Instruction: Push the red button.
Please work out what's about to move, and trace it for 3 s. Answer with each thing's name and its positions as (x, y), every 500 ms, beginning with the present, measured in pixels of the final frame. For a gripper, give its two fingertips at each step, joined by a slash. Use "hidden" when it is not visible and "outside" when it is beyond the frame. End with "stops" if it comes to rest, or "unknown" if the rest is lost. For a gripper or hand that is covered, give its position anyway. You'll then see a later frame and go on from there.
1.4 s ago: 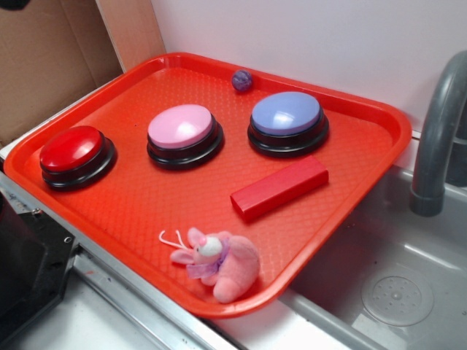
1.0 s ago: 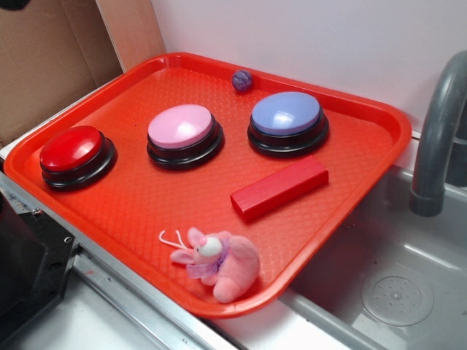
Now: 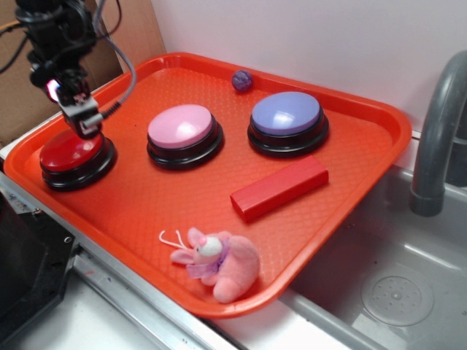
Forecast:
robot's right gripper: (71, 105)/(94, 134) (91, 128)/(112, 157) (74, 120)/(94, 151) (53, 85)/(76, 116) (47, 72)/(70, 99) (33, 64)/(60, 87) (24, 57)/(52, 78)

